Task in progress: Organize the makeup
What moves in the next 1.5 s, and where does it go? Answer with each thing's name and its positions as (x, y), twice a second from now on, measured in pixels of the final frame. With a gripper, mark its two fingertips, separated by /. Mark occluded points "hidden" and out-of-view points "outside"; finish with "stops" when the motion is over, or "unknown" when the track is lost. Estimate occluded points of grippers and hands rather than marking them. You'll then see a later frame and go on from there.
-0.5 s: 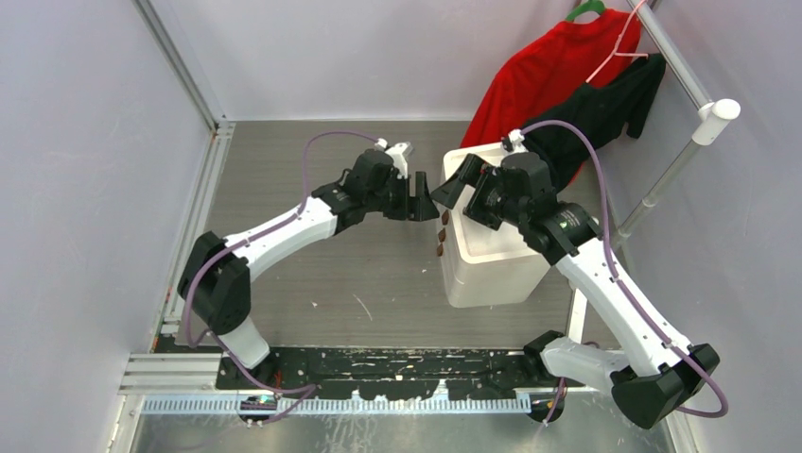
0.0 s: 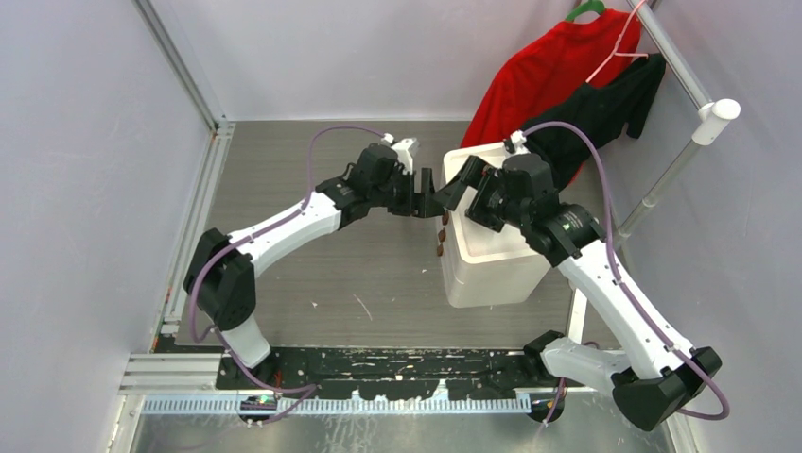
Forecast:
robot's left gripper: (421, 208)/(444, 211) (346, 177)/(379, 173) (266, 172)/(310, 163) (253, 181)/(299, 172)
robot's right gripper: (436, 196)/(467, 211) (471, 168)/(511, 179) (488, 147)/(534, 154) (480, 143)/(524, 151)

